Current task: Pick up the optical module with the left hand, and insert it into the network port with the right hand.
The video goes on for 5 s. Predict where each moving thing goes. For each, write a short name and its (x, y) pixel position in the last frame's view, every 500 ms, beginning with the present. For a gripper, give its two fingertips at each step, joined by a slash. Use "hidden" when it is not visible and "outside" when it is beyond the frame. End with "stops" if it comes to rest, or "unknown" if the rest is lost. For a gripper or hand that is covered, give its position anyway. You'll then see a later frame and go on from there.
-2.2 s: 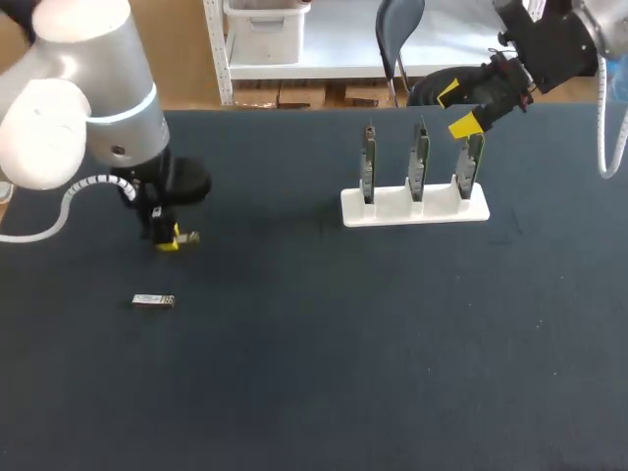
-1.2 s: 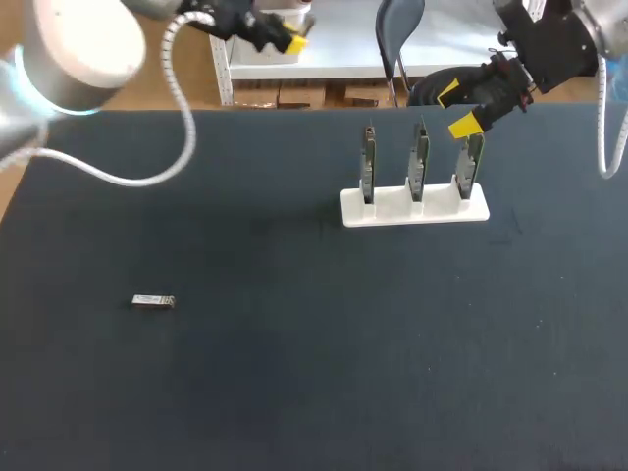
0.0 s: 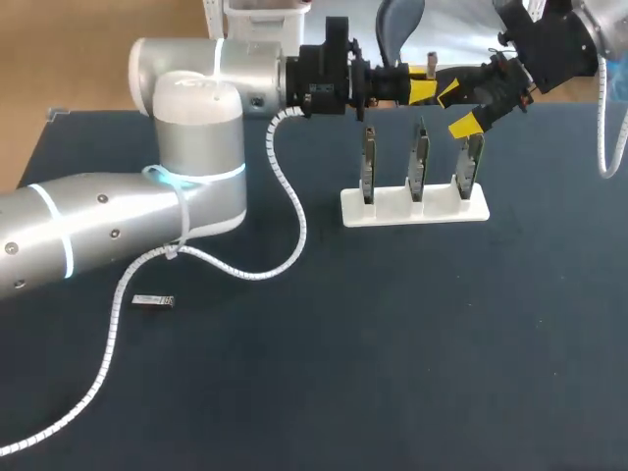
small silver optical module: (430, 75) (430, 85) (428, 93) (426, 99) stops
robot's left gripper: (433, 81)/(434, 86) (434, 92)/(436, 98) (427, 99)/(429, 104) (424, 106)/(426, 111) (428, 108)/(430, 113) stops
robot's right gripper: (452, 131)/(441, 103) (452, 131)/(441, 103) (452, 131)/(441, 103) (452, 131)/(441, 103) (452, 131)/(441, 103) (452, 131)/(441, 103) (452, 131)/(441, 103) (451, 117)/(442, 87) (446, 103)/(434, 70) (437, 105)/(426, 73) (435, 107)/(425, 77)

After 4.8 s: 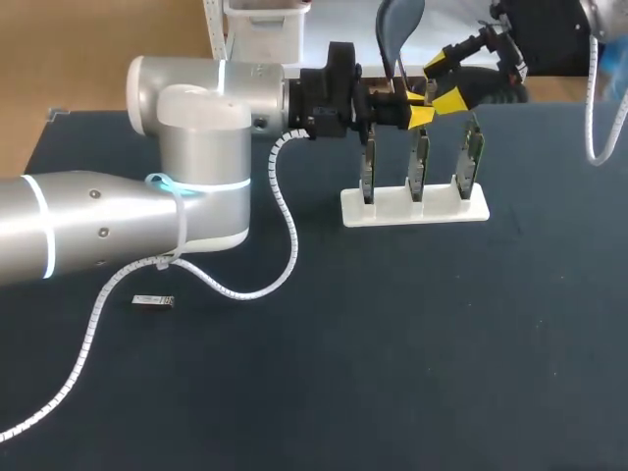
robot's left gripper: (429, 106)/(431, 111) (429, 106)/(431, 111) (429, 106)/(431, 111) (429, 106)/(431, 111) (429, 105)/(432, 113) (410, 99)/(423, 128) (404, 102)/(412, 140) (406, 105)/(414, 145) (404, 111)/(413, 149) (404, 118)/(411, 157) (402, 118)/(409, 157)
robot's right gripper: (435, 106)/(425, 76) (432, 105)/(423, 76) (432, 102)/(423, 73) (428, 94)/(425, 81) (427, 92)/(426, 87) stops

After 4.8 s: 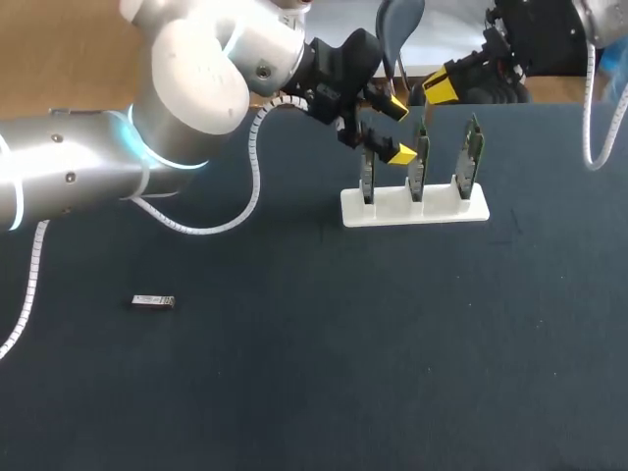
small silver optical module: (429, 104) (430, 104) (431, 104) (432, 104) (430, 106) (426, 108) (425, 111) (423, 115) (423, 119) stops
robot's right gripper: (428, 96)/(426, 91) (429, 96)/(428, 91) (431, 95)/(429, 90) (432, 96)/(430, 91) (431, 99)/(429, 94) (426, 101)/(424, 96) (422, 106)/(420, 101) (421, 105)/(420, 101) (422, 112)/(421, 107) (423, 117)/(419, 99) (430, 110)/(424, 89)

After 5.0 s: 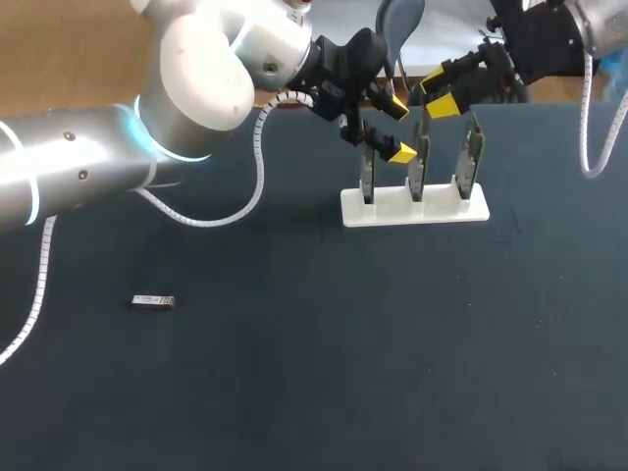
small silver optical module: (424, 124) (424, 124) (423, 127) (421, 136) (420, 141) stops
robot's right gripper: (430, 110)/(424, 89) (423, 97)/(423, 96) (421, 103)/(421, 103) (420, 118)/(420, 118) (417, 124)/(417, 124) (418, 120)/(418, 120) (451, 97)/(451, 97) (495, 107)/(494, 107) (496, 110)/(496, 110) (495, 108)/(495, 108) (493, 105)/(493, 105)

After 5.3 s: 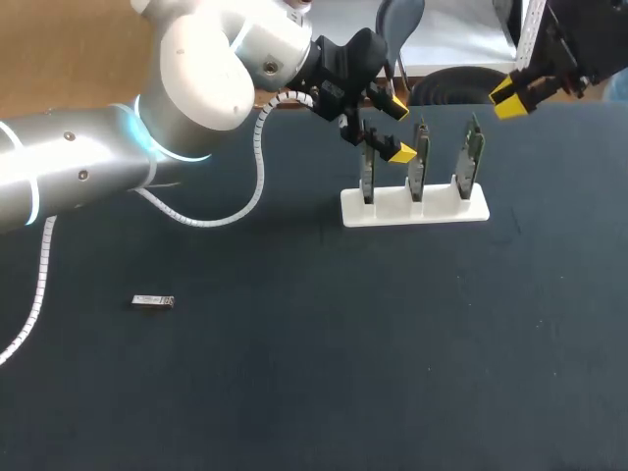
robot's left gripper: (404, 116)/(411, 155) (406, 113)/(413, 151) (388, 59)/(397, 99) (283, 54)/(293, 102) (170, 104)/(173, 157) (127, 167)/(119, 220) (146, 228)/(134, 281) (144, 255)/(132, 312) (140, 269)/(131, 325) (135, 281)/(131, 335) (136, 277)/(129, 330)
robot's right gripper: (496, 111)/(493, 101) (500, 123)/(490, 92) stops

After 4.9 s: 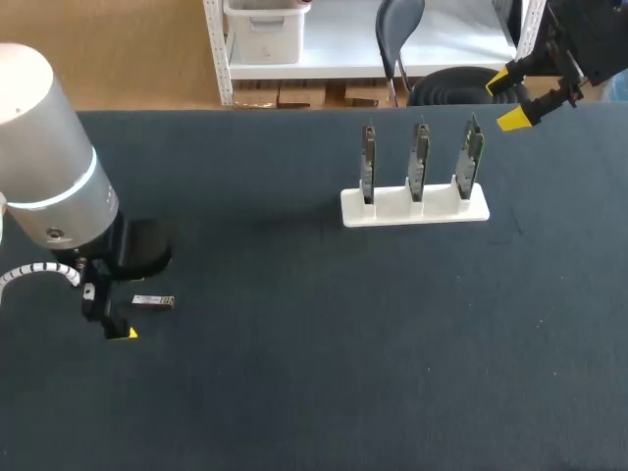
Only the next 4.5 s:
small silver optical module: (153, 301) (153, 301) (153, 301) (153, 301) (153, 301) (162, 257) (172, 213) (209, 152) (287, 64) (361, 26)
robot's left gripper: (137, 280)/(130, 333) (140, 275)/(131, 326) (148, 279)/(137, 329) (146, 283)/(136, 333) (143, 293)/(134, 330) (142, 307)/(141, 314) (159, 251)/(160, 257) (190, 136)/(194, 142) (281, 51)/(285, 56) (369, 41)/(372, 47)

